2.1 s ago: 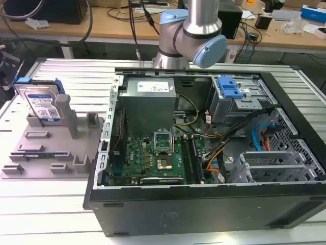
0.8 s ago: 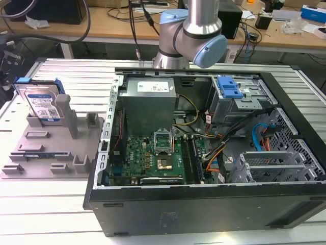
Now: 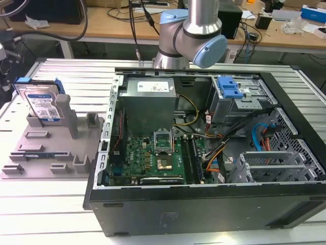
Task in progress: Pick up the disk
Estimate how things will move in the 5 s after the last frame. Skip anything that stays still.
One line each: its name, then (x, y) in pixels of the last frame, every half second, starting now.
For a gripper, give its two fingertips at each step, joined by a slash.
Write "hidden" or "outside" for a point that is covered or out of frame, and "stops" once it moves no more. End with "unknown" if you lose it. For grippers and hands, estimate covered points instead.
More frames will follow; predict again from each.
black two-finger gripper: (10, 101)/(0, 103) (13, 100)/(0, 102) (17, 99)/(0, 102) (19, 97)/(0, 103) (20, 96)/(0, 103) (21, 95)/(0, 104) (20, 94)/(0, 105) (19, 94)/(0, 106) stops

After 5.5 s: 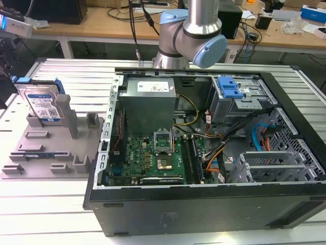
black two-finger gripper: (16, 93)/(3, 108) (17, 91)/(4, 105) (18, 88)/(6, 102) (20, 85)/(9, 98) (21, 81)/(12, 93) (22, 78)/(13, 89) (20, 75)/(12, 85) (21, 75)/(12, 85) (22, 76)/(13, 85) (23, 77)/(15, 86) (24, 78)/(16, 87)

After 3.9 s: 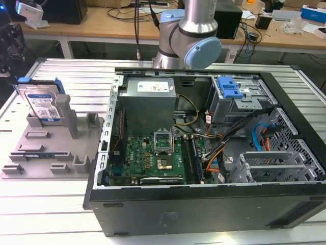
black two-finger gripper: (21, 76)/(13, 85) (23, 76)/(14, 86) (24, 77)/(16, 87) (25, 78)/(17, 88) (26, 79)/(18, 88) (27, 80)/(19, 89) (28, 81)/(19, 90) (28, 82)/(20, 91) (29, 83)/(21, 92) (29, 84)/(22, 93) (30, 85)/(22, 95)

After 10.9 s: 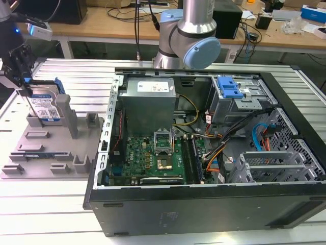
hard disk in blue caddy: (42, 101) (42, 101) (42, 101) (42, 101) (42, 101) (42, 101) (42, 101) (42, 101) (40, 97) (38, 91) (35, 83)
black two-finger gripper: (29, 92)/(27, 96) (28, 91)/(26, 95) (28, 90)/(26, 94) (28, 90)/(26, 94) (28, 91)/(26, 95) (29, 91)/(27, 95) (29, 91)/(27, 95) (29, 91)/(27, 95) (26, 86)/(24, 90) (22, 79)/(20, 84) (17, 70)/(15, 74)

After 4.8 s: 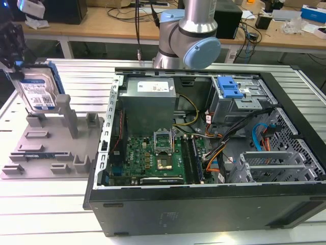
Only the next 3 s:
hard disk in blue caddy: (36, 88) (32, 76) (28, 65) (24, 54) (23, 49) (21, 45) (20, 41)
black two-finger gripper: (20, 76)/(18, 80) (13, 62)/(12, 66) (7, 49)/(6, 52) (0, 35)/(0, 39) (0, 30)/(0, 34) (0, 26)/(0, 29) (0, 21)/(0, 24)

